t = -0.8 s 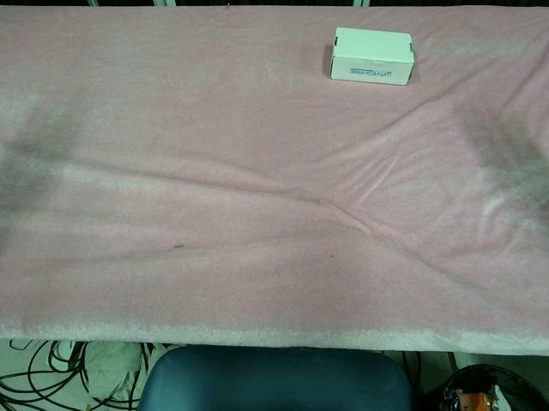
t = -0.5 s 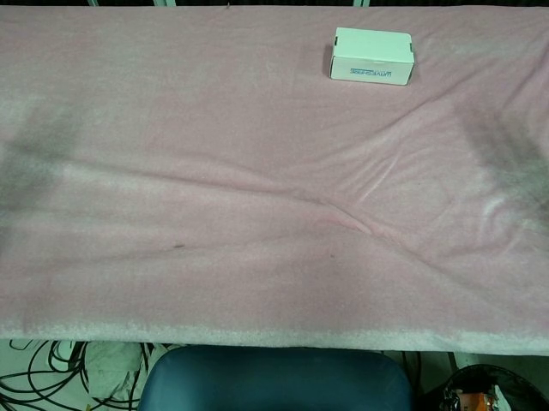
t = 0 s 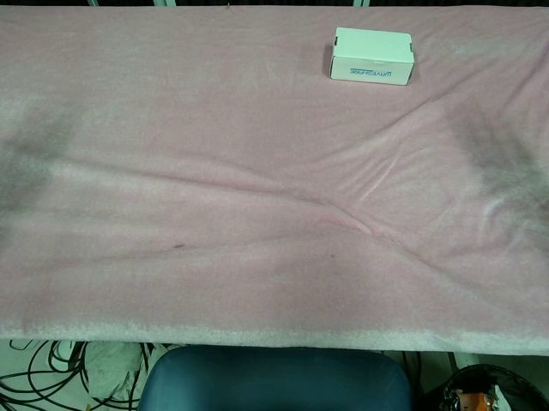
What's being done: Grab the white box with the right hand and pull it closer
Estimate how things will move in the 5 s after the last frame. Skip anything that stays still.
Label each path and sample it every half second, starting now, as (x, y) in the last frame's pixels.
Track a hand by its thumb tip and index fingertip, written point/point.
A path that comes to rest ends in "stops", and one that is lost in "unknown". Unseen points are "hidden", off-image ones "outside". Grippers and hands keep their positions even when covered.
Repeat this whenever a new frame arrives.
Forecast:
white cardboard box: (372, 57) (372, 57) (372, 57) (372, 57) (372, 57) (372, 57) (372, 57) (372, 58) (358, 33) (373, 23) (452, 30)
right robot hand: outside outside (416, 101)/(394, 12) (393, 87)/(372, 14) (394, 84)/(369, 18) (399, 85)/(370, 26) (400, 80)/(371, 28) (397, 80)/(372, 26) (382, 58)/(367, 9) (395, 60)/(387, 6) (484, 77)/(481, 16)

